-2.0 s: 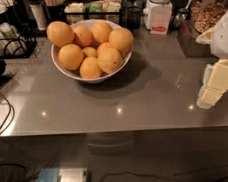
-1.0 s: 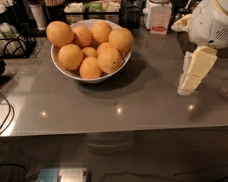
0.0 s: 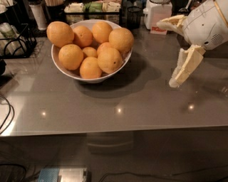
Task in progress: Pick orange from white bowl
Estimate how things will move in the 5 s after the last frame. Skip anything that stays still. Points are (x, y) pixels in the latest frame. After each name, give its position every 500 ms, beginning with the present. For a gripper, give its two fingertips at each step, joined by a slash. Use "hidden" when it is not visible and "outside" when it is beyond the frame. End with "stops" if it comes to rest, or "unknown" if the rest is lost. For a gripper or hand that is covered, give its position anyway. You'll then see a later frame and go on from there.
robot gripper: (173, 85)/(158, 24) (167, 79)/(154, 19) (150, 61)/(143, 2) (137, 46)/(129, 1) (132, 43)/(122, 1) (130, 47)/(118, 2) (128, 50)/(114, 3) (129, 51)/(111, 6) (131, 53)/(115, 11) (127, 55)/(112, 14) (126, 59)/(110, 21)

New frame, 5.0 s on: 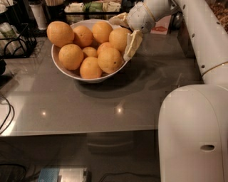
orange: (121, 40) (121, 40) (120, 40) (120, 40) (118, 37) (117, 31) (116, 22) (110, 34) (105, 38) (100, 39) (94, 40)
robot gripper: (126, 59)/(110, 21) (125, 58)/(109, 22) (123, 58)/(109, 24) (121, 55)/(109, 32) (119, 50)/(107, 28) (116, 44)/(105, 21) (114, 37)/(104, 13) (107, 44)/(102, 21) (101, 47)/(98, 25) (95, 48)/(93, 25) (89, 49)/(88, 26)

